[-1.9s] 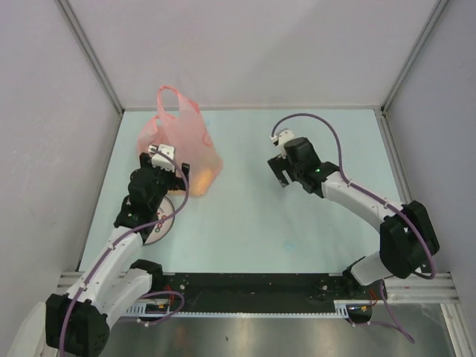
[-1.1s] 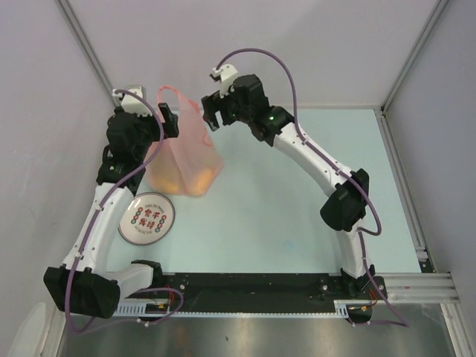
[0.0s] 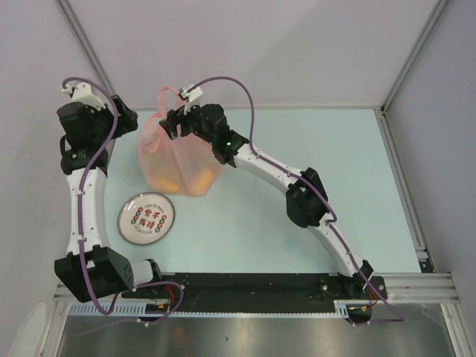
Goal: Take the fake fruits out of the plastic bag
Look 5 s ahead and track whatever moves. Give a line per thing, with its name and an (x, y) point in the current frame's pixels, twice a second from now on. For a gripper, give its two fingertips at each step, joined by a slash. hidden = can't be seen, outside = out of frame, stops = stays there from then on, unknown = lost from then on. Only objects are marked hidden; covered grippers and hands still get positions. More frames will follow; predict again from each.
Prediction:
pink plastic bag: (181, 150) (183, 147) (213, 112) (244, 125) (249, 138) (248, 141) stops
white plate with red print: (147, 218) (147, 218) (147, 218) (147, 218) (147, 218) (147, 218) (147, 218) (168, 216) (215, 214) (224, 220) (233, 225)
long yellow fruit: (202, 181) (201, 179) (220, 150) (245, 148) (254, 154) stops
robot's left gripper: (111, 122)/(135, 114) (155, 128)/(166, 127) (172, 86)/(172, 86) (212, 105)/(212, 105) (185, 145)/(203, 150) (109, 200)/(131, 197) (107, 225)/(122, 221) (143, 206)/(147, 207) (199, 203)/(201, 204) (221, 214)/(221, 214) (207, 176)/(220, 189)
robot's right gripper: (161, 122)/(177, 112) (178, 115)/(178, 115) (239, 69)/(239, 69) (294, 103)/(294, 103) (291, 164)/(307, 155) (294, 168)/(317, 158) (287, 174)/(309, 164) (288, 175)/(309, 165) (297, 174)/(319, 165) (302, 178)/(325, 170) (284, 154)/(306, 143)

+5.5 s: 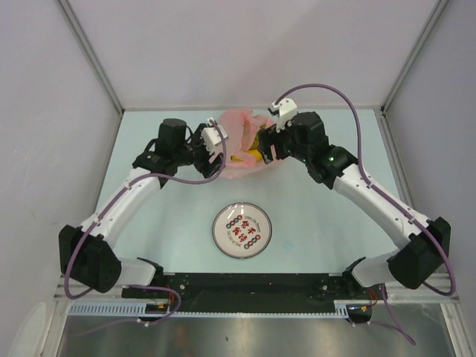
pink plastic bag: (248, 144) (248, 142) (250, 143) (253, 130) (251, 133) (255, 141) (260, 141) (257, 141) (255, 149) (250, 150) (245, 145)
red watermelon slice: hidden hidden hidden hidden (227, 132) hidden (235, 142) (232, 140) hidden hidden (229, 144)
green apple: hidden hidden hidden hidden (229, 143) (232, 149) (231, 150) (229, 150) (228, 154) stops
long yellow fruit: (250, 156) (253, 154) (249, 156) (245, 153) (252, 153) (261, 150) (254, 152) (250, 155) (247, 160) (250, 161) (253, 159)
orange-yellow fruit: hidden (269, 145) (272, 145) hidden (280, 134) (280, 141) hidden hidden hidden hidden hidden
robot's left gripper: (214, 147)/(225, 165) (237, 154)/(243, 169) (242, 139)/(243, 141) (235, 108)/(235, 108) (215, 97)/(215, 97) (216, 165)/(216, 165) (216, 150)/(216, 150) (208, 125)/(208, 125) (201, 166)/(201, 166) (197, 160)/(197, 160) (199, 152)/(199, 152)
robot's right gripper: (259, 147)/(278, 136) (273, 142)/(274, 142) (282, 153)/(283, 153) (281, 118)/(281, 118) (284, 99)/(284, 99) (294, 173)/(312, 161) (264, 142)/(270, 136) (257, 165)/(260, 162) (251, 184)/(252, 181) (237, 158)/(240, 154) (234, 146)/(238, 141)

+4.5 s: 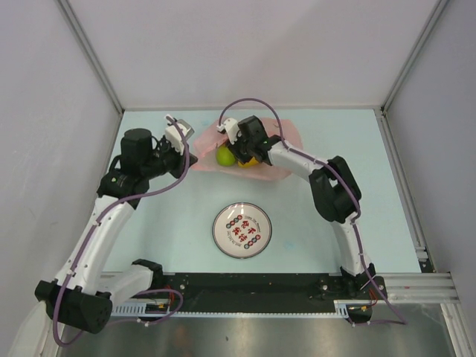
pink plastic bag: (250, 150) (245, 145) (246, 144) (257, 143) (256, 144) (254, 151) (260, 146) (259, 145) (257, 144) (256, 146) (253, 150)
red watermelon slice: hidden (230, 145) (234, 150) (242, 151) (249, 161) hidden (245, 202) (233, 213) (229, 221) stops
long yellow fruit: (250, 161) (253, 159) (258, 160) (263, 159) hidden (260, 164) (260, 163) (263, 160) (264, 158) (263, 159) (260, 162)
robot's left gripper: (197, 158)/(197, 158) (199, 152)/(199, 152) (199, 148)/(199, 148) (203, 139)/(203, 139) (203, 137)/(203, 137) (206, 149)/(206, 149) (207, 142)/(207, 142) (203, 138)/(203, 138) (193, 135)/(193, 135) (192, 139)/(192, 139) (199, 146)/(199, 146)
robot's right gripper: (237, 158)/(240, 154) (234, 148)/(238, 142) (238, 155)/(239, 154) (245, 153)/(246, 151) (270, 169)/(270, 167) (274, 159)/(275, 157) (259, 204)/(259, 202) (245, 211)/(245, 210) (239, 216)/(238, 215) (240, 222)/(233, 208) (242, 164)/(244, 151)

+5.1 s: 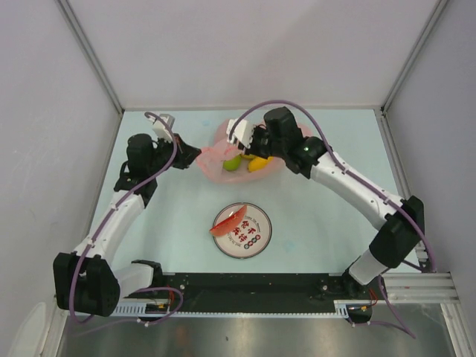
green apple: (232, 161) (232, 161) (232, 161) (233, 159) (235, 155) (247, 153) (257, 198) (253, 210) (247, 212) (244, 214) (242, 214)
robot's left gripper: (200, 150)/(200, 150) (200, 140)/(200, 140) (200, 150)/(200, 150) (199, 145)/(199, 145) (199, 144)/(199, 144) (200, 141)/(200, 141) (200, 141)/(200, 141) (202, 144)/(202, 144) stops
robot's right gripper: (246, 146)/(247, 141) (264, 172)/(264, 172) (250, 161)/(256, 146) (225, 163)/(235, 145) (229, 167)/(239, 154) (246, 169)/(253, 148) (262, 212)/(262, 190) (256, 221)/(254, 200) (252, 220)/(249, 200) (250, 227)/(246, 203) (261, 218)/(260, 193)

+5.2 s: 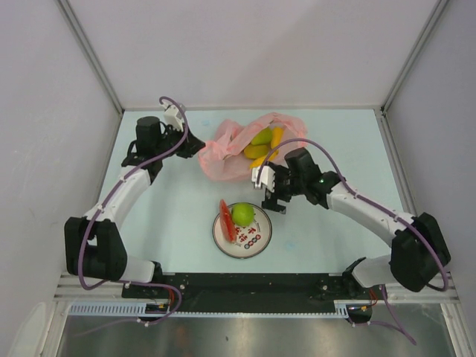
pink plastic bag: (252, 147) (254, 149) (260, 154) (261, 152) (259, 155) (260, 155) (257, 151) (258, 147) stops
robot's left gripper: (205, 144)/(205, 144) (205, 148)/(205, 148) (220, 144)/(220, 144) (214, 142)/(225, 150) (217, 134)/(228, 145) (213, 146)/(224, 162) (218, 159)/(218, 159) (215, 129)/(215, 129) (219, 133)/(219, 133) (221, 142)/(221, 142) (228, 149)/(228, 149)
robot's right gripper: (264, 207)/(266, 181) (243, 146)/(252, 134) (269, 177)/(278, 165) (257, 147)/(269, 133) (255, 145)/(268, 129) (273, 154)/(285, 134) (289, 144)/(290, 141) (278, 122)/(291, 108) (253, 143)/(255, 139) (256, 150)/(263, 138) (249, 145)/(256, 126)

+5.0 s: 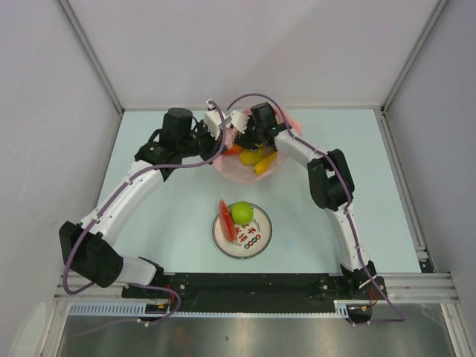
green pear: hidden (265, 147) (266, 148) (267, 149) (267, 152) (265, 161) (262, 181) (261, 206) (259, 230) (256, 235) (254, 240)
robot's right gripper: (249, 144)/(256, 125) (255, 145)/(263, 126) (255, 150)/(267, 132) (257, 148)/(271, 132) (261, 151)/(271, 141) (256, 146)/(266, 134) (267, 208)/(267, 194) (265, 233)/(265, 224) (255, 229)/(260, 226) (253, 226)/(259, 222) (264, 213)/(269, 201)

